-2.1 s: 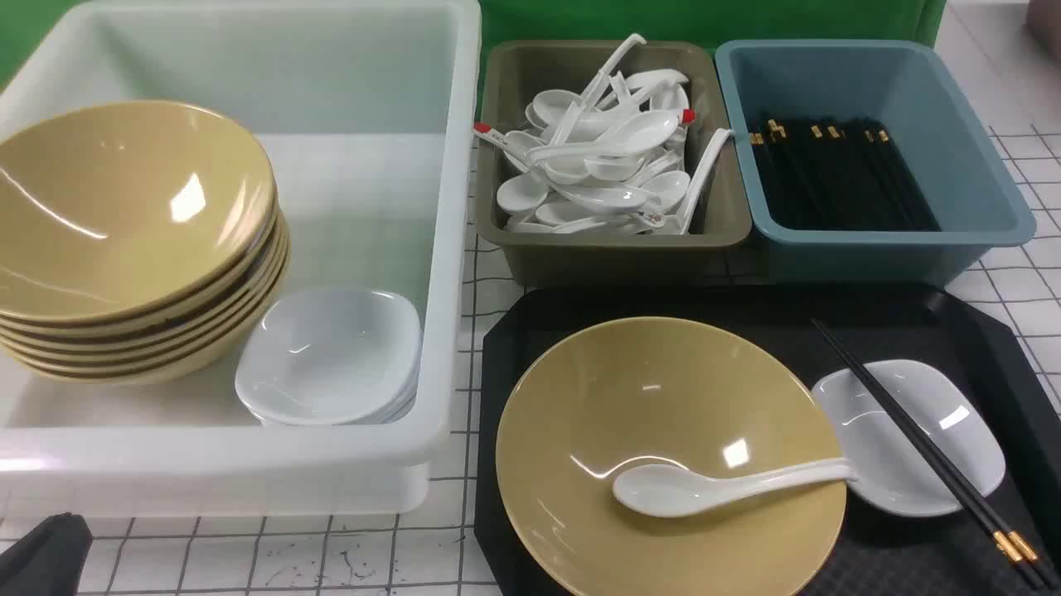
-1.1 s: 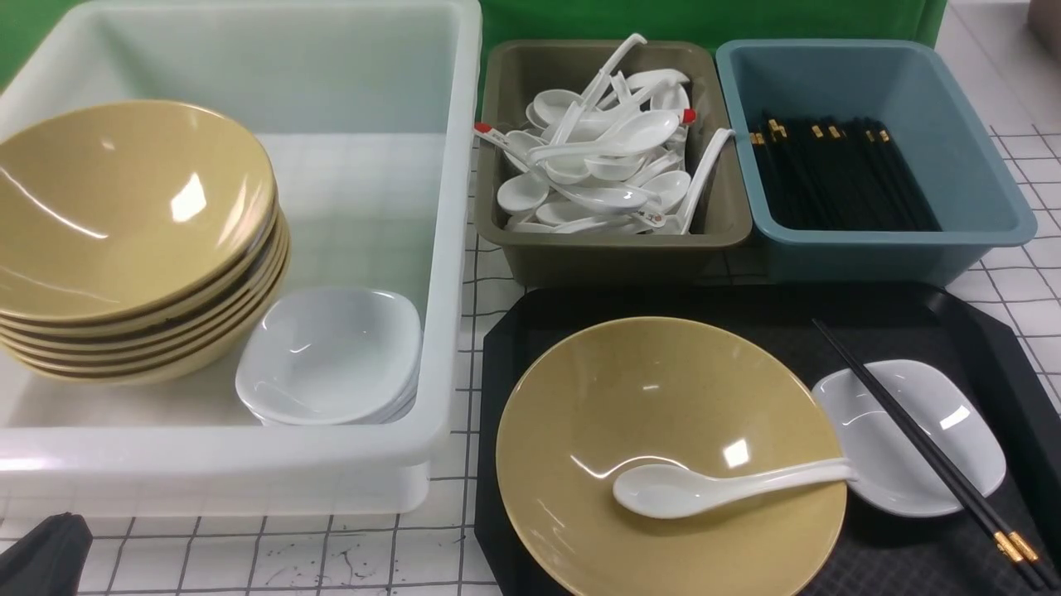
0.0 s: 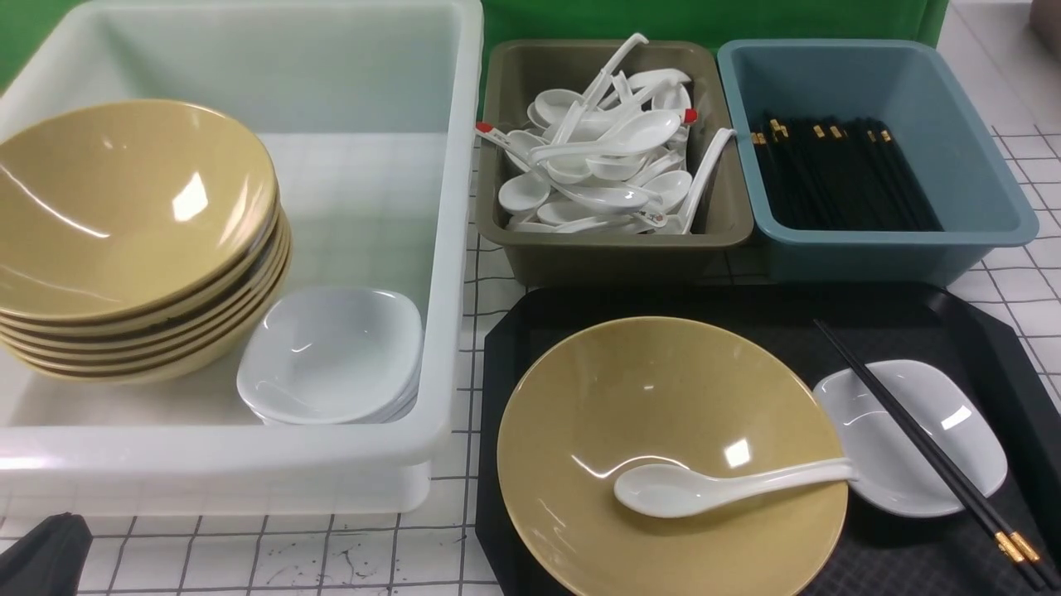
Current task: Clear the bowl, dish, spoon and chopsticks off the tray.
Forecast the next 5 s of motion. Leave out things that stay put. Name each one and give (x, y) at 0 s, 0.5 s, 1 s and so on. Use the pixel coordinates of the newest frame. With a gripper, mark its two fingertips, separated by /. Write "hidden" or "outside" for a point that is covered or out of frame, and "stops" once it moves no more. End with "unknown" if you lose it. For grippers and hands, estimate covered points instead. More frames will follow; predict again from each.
black chopsticks: (938, 459) (938, 459) (938, 459) (938, 459) (938, 459) (938, 459) (938, 459) (897, 372) (850, 271) (806, 177) (806, 177)
robot's left gripper: (71, 537)/(71, 537) (78, 490)/(78, 490) (70, 467)/(70, 467) (77, 382)/(77, 382) (395, 350)/(395, 350) (542, 423)/(542, 423) (529, 406)/(529, 407) (597, 317)/(597, 317) (588, 32)/(588, 32) (487, 75)/(487, 76) (349, 424)/(349, 424)
robot's right gripper: outside outside outside outside (1001, 408)/(1012, 402) (915, 439)/(975, 405) (906, 462)/(929, 450) (949, 278)/(970, 270) (856, 28)/(876, 26) (856, 121)/(916, 105) (761, 327)/(794, 273)

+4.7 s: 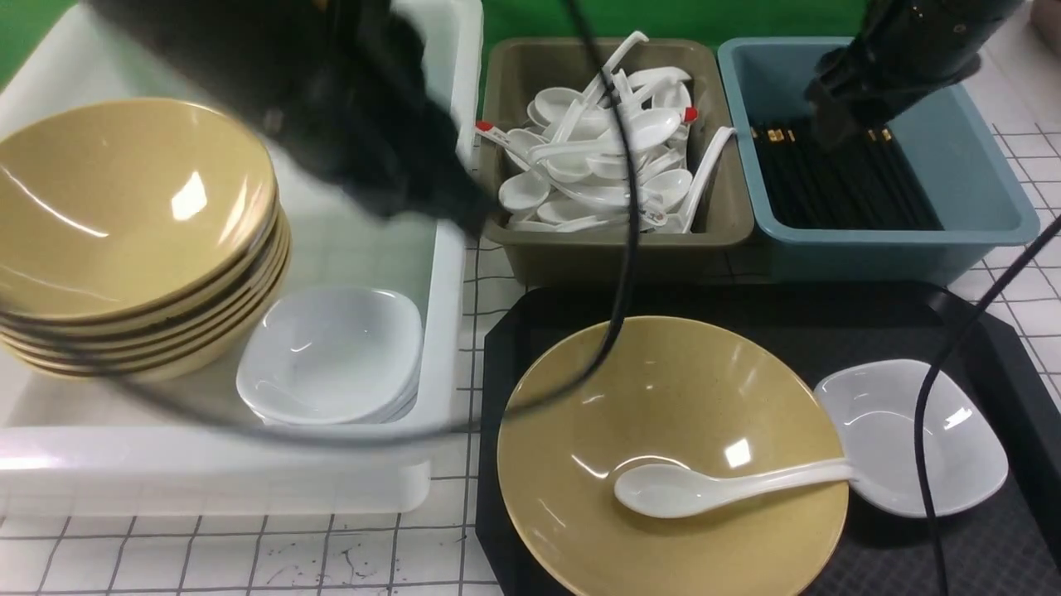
white soup spoon: (723, 487) (723, 487) (720, 484) (669, 225) (619, 112) (603, 128) stops
large tan bowl: (671, 464) (671, 464) (671, 464) (671, 464) (671, 464) (671, 464) (666, 444) (656, 412) (647, 379) (383, 289) (119, 199)
robot's left gripper: (442, 194)/(442, 195) (347, 447)/(347, 447) (363, 436)/(363, 436) (261, 190)/(261, 190) (307, 136)/(307, 136) (468, 278)/(468, 278) (563, 287)/(593, 315) (577, 357)/(611, 387) (557, 265)/(559, 266) outside outside
robot's right gripper: (823, 140)/(878, 113) (770, 477)/(775, 408) (719, 523)/(718, 474) (664, 327)/(669, 295) (599, 19)/outside outside (851, 131)/(855, 126) (948, 338)/(952, 333) (816, 154)/(821, 148) (417, 176)/(420, 167) (417, 190)/(420, 181)

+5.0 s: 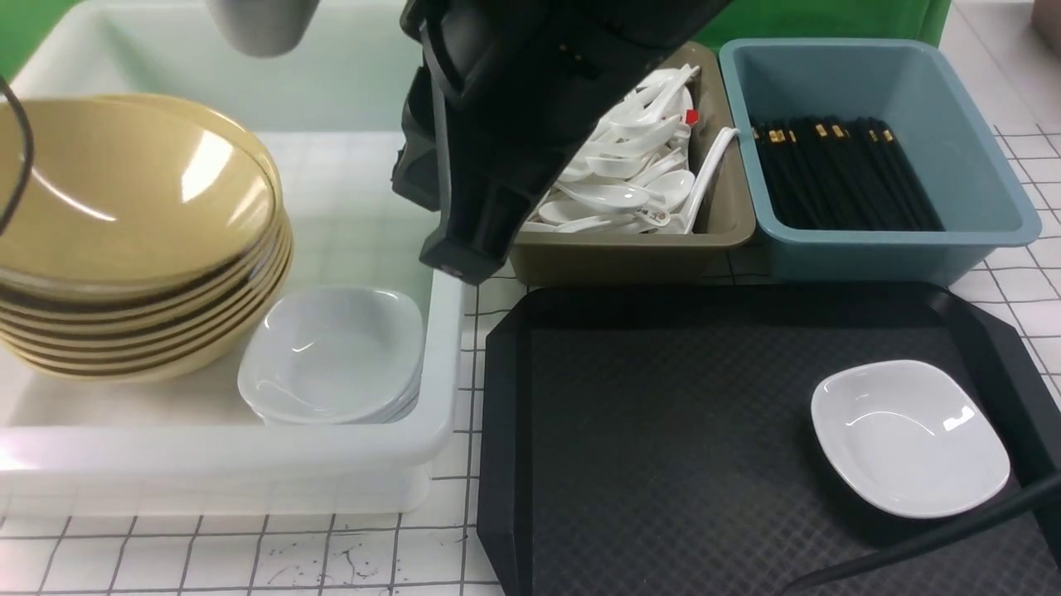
small white dish: (908, 437) (908, 437) (908, 437) (908, 437) (908, 437) (775, 402) (552, 343) (329, 285) (260, 283) (291, 318) (323, 353)
robot's left gripper: outside outside (236, 97)/(316, 99) (652, 325)/(720, 366) (821, 355)/(883, 398) (826, 419)/(844, 432) (752, 204)/(754, 206) (289, 145)/(292, 146) (232, 235)/(235, 236) (282, 292)/(285, 294) (259, 267)/(310, 299)
robot's right gripper: (417, 190)/(420, 181) (425, 186)/(429, 175) (580, 159)/(587, 145) (1055, 362)/outside outside outside outside (674, 293)/(681, 279) (508, 319)/(514, 305) (526, 321)/(533, 306) (527, 323)/(534, 308)

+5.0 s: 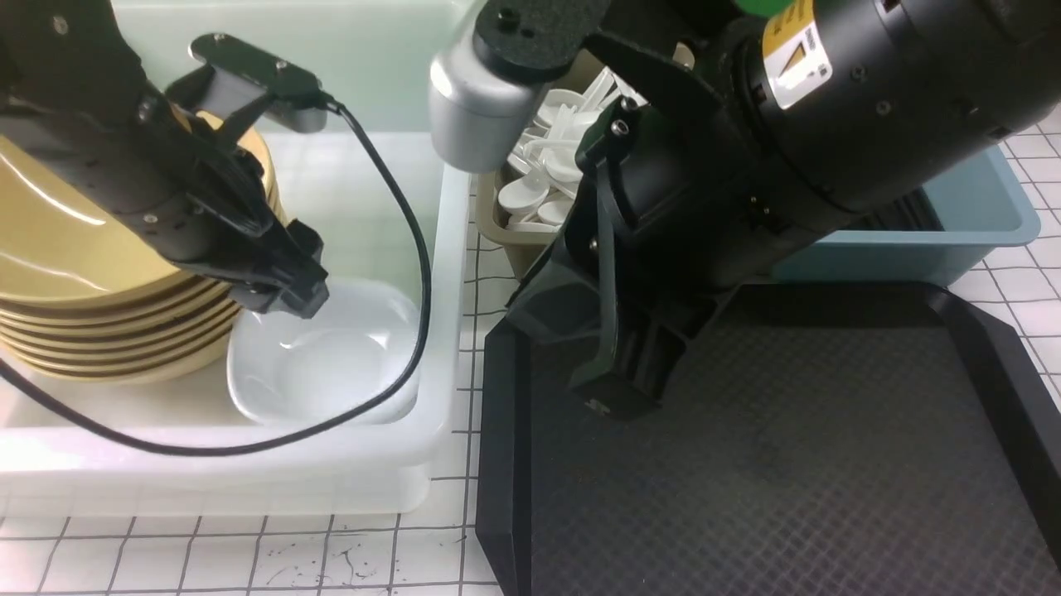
robot's left gripper: (259, 267)/(310, 299) (238, 209)/(284, 229) (70, 384)/(70, 384) (32, 485)/(32, 485) (50, 513)/(50, 513) (53, 516)/(53, 516) (54, 517)/(54, 517) (54, 517)/(54, 517) (54, 517)/(54, 517) outside (38, 532)/(38, 532)
robot's right gripper: (527, 323)/(534, 308) (553, 327)/(560, 311) (717, 401)/(724, 380) (871, 289)/(883, 269) (870, 287)/(883, 266) (1056, 306)/outside outside outside stops

